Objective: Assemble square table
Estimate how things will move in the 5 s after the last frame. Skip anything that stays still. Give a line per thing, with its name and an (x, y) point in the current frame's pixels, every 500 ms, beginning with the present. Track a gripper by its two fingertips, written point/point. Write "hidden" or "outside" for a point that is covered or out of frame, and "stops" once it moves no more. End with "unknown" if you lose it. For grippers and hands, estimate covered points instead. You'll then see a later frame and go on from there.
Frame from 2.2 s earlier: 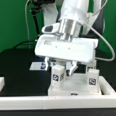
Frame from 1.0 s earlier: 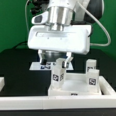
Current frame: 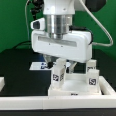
white tagged table leg: (58, 78) (57, 77) (56, 77) (55, 78) (57, 79) (59, 80) (59, 80) (57, 80) (56, 80) (57, 81) (58, 81)
gripper: (51, 67)/(68, 72) (50, 72)/(65, 76) (55, 73)/(60, 76) (56, 73)/(56, 76) (59, 75)/(55, 78) (58, 73)/(64, 79) (53, 74)/(69, 80) (58, 75)/(64, 79) (60, 76)/(60, 79) (63, 76)/(59, 80) (59, 75)/(66, 81)

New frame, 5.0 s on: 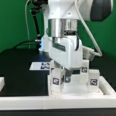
white tagged table leg: (58, 81) (58, 81) (58, 81) (59, 81) (60, 82) (61, 82) (61, 82) (64, 82) (63, 82) stops
white square tabletop with attached legs: (74, 86) (74, 86) (75, 86) (76, 86) (77, 86) (77, 86) (78, 86) (80, 86) stops
gripper: (59, 75)/(66, 81) (51, 76)/(69, 80) (54, 76)/(65, 80) (60, 76)/(60, 79) (62, 77)/(60, 79) (60, 76)/(69, 82) (56, 75)/(73, 80) (60, 77)/(66, 79) (61, 76)/(60, 80) (61, 76)/(59, 79) (61, 75)/(69, 80)

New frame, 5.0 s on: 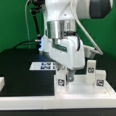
gripper: (61, 75)/(69, 80) (58, 77)/(76, 79) (61, 77)/(70, 79) (64, 77)/(67, 80) (67, 78)/(65, 81) (64, 77)/(71, 83) (57, 77)/(76, 79) (60, 77)/(73, 79) (63, 78)/(68, 80) (66, 77)/(65, 80) (67, 76)/(70, 82)

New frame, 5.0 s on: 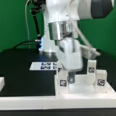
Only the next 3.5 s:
gripper: (67, 76)/(70, 82) (60, 76)/(75, 80) (57, 76)/(77, 79) (60, 77)/(68, 79) (62, 76)/(65, 80) (65, 76)/(63, 79) (65, 76)/(62, 80) (71, 65)/(65, 71)

